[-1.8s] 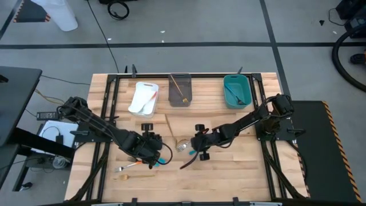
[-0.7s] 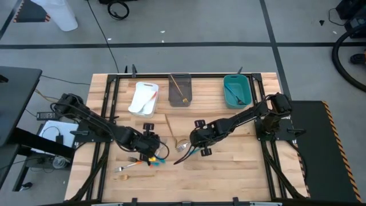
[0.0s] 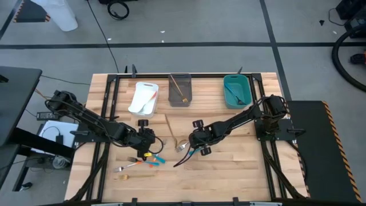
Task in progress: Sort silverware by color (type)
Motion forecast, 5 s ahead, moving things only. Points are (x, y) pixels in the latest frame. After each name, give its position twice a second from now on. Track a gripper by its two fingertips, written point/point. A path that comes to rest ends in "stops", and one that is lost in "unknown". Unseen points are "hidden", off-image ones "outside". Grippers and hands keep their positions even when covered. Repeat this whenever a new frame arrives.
gold fork: (193, 139) hidden hidden (190, 132) (191, 125) (189, 114) (186, 104) (185, 94) (183, 87) (180, 84) (177, 86)
robot's left gripper: (154, 135)/(154, 141) (153, 135)/(153, 141) (153, 135)/(153, 141) (156, 137)/(156, 143) (162, 135)/(163, 141) (163, 134)/(164, 139) (163, 134)/(164, 139) (164, 134)/(165, 140) (165, 129)/(167, 134) (167, 115)/(169, 119) (165, 106)/(167, 110)
robot's right gripper: (196, 139)/(196, 138) (196, 137)/(196, 137) (194, 136)/(194, 135) (192, 132)/(192, 131) (192, 125)/(192, 125) (191, 115)/(190, 114) (184, 103)/(184, 103) (184, 90)/(184, 89) (185, 80)/(185, 80) (182, 82)/(182, 82) (176, 91)/(175, 91)

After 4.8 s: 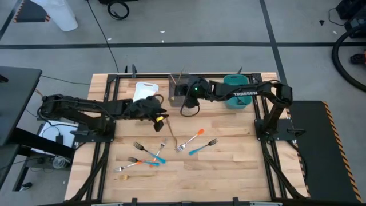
gold fork: (178, 83) (175, 90) (172, 97) (170, 102) (170, 101) (170, 101) (168, 101) (167, 101) (165, 92) (169, 86) (172, 84)
robot's left gripper: (166, 111)/(169, 116) (165, 105)/(168, 108) (169, 105)/(171, 108) (169, 106)/(171, 109) (169, 107)/(170, 109) (170, 108)/(170, 109) (171, 108)/(171, 108) (169, 104)/(170, 104) (166, 95)/(167, 96) (170, 92)/(170, 92) (175, 86)/(175, 86)
robot's right gripper: (176, 87)/(176, 87) (175, 96)/(174, 96) (171, 103)/(170, 103) (168, 102)/(168, 102) (169, 102)/(168, 102) (169, 102)/(168, 102) (170, 102)/(167, 102) (170, 99)/(166, 99) (174, 95)/(170, 94) (182, 101)/(179, 97) (189, 112)/(186, 108)

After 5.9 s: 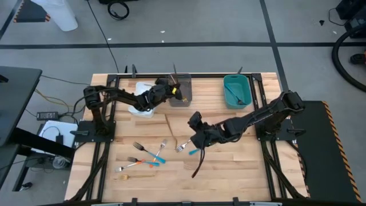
gold fork: (176, 80) (179, 81) (181, 83) (183, 85) (184, 86) stops
robot's left gripper: (179, 84)/(180, 84) (184, 86)/(185, 86) (184, 88)/(184, 88) (184, 90)/(185, 90) (182, 92)/(185, 93) (180, 90)/(183, 93) (172, 111)/(174, 115) (163, 128)/(164, 133) (153, 143)/(153, 148) (153, 148)/(152, 153) (148, 149)/(148, 154)
robot's right gripper: (190, 125)/(188, 122) (190, 128)/(188, 125) (190, 128)/(188, 125) (190, 128)/(189, 125) (190, 128)/(189, 125) (190, 128)/(189, 125) (191, 132)/(189, 129) stops

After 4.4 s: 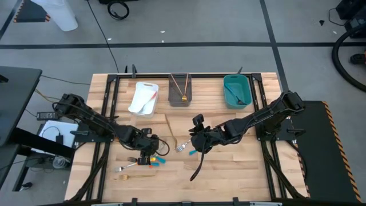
black fork with teal handle: (149, 153) (150, 152) (150, 151) (151, 150) (153, 130) (152, 109) (151, 95) (152, 82) (157, 72) (163, 72) (168, 74)
robot's left gripper: (153, 148)/(152, 153) (150, 149)/(149, 154) (147, 150)/(147, 152) (148, 150)/(148, 150) (151, 130)/(151, 131) (149, 110)/(150, 111) (149, 93)/(149, 94) (151, 85)/(151, 85) (159, 80)/(160, 80) (160, 77)/(160, 78) (165, 79)/(165, 79)
robot's right gripper: (190, 134)/(189, 131) (190, 135)/(189, 131) (190, 135)/(189, 131) (190, 135)/(189, 131) (190, 135)/(189, 132) (190, 135)/(189, 132) (182, 112)/(182, 108) (181, 77)/(182, 75) (178, 79)/(178, 77) (173, 77)/(175, 74) (167, 77)/(169, 73)

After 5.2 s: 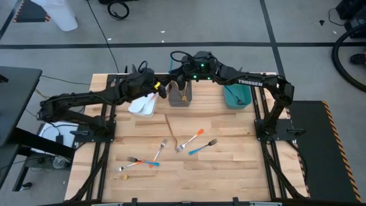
black fork with teal handle: (170, 74) (171, 74) (173, 74) (174, 73) (186, 77) (200, 80) (215, 84) (226, 87) (233, 91) (235, 93) (236, 93)
robot's left gripper: (171, 78)/(171, 78) (172, 77)/(172, 77) (171, 76)/(172, 76) (170, 77)/(173, 79) (170, 78)/(173, 80) (169, 77)/(173, 79) (166, 75)/(169, 77) (161, 76)/(165, 78) stops
robot's right gripper: (167, 76)/(169, 72) (168, 70)/(170, 68) (169, 69)/(169, 69) (172, 71)/(172, 71) (181, 76)/(181, 76) (196, 79)/(196, 79) (213, 81)/(213, 81) (221, 86)/(221, 86) (229, 87)/(230, 87) (233, 91)/(234, 91) (235, 89)/(235, 88)

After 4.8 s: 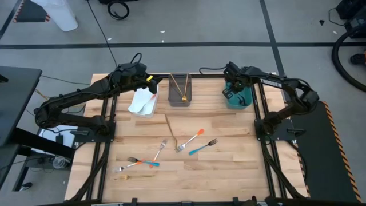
robot's left gripper: (159, 76)/(162, 78) (160, 74)/(163, 76) (160, 74)/(163, 77) (160, 75)/(163, 77) (160, 80)/(164, 83) (160, 84)/(164, 87) (160, 89)/(162, 93) (153, 100)/(157, 103) (157, 110)/(161, 112) (164, 120)/(169, 121) (166, 129)/(171, 129)
robot's right gripper: (234, 89)/(234, 89) (236, 91)/(236, 91) (236, 91)/(238, 90) (230, 90)/(232, 88) (217, 94)/(220, 93) (206, 109)/(208, 107) (203, 124)/(203, 121) (205, 125)/(205, 122) (210, 119)/(210, 116) (210, 117)/(210, 115) (207, 114)/(207, 112)

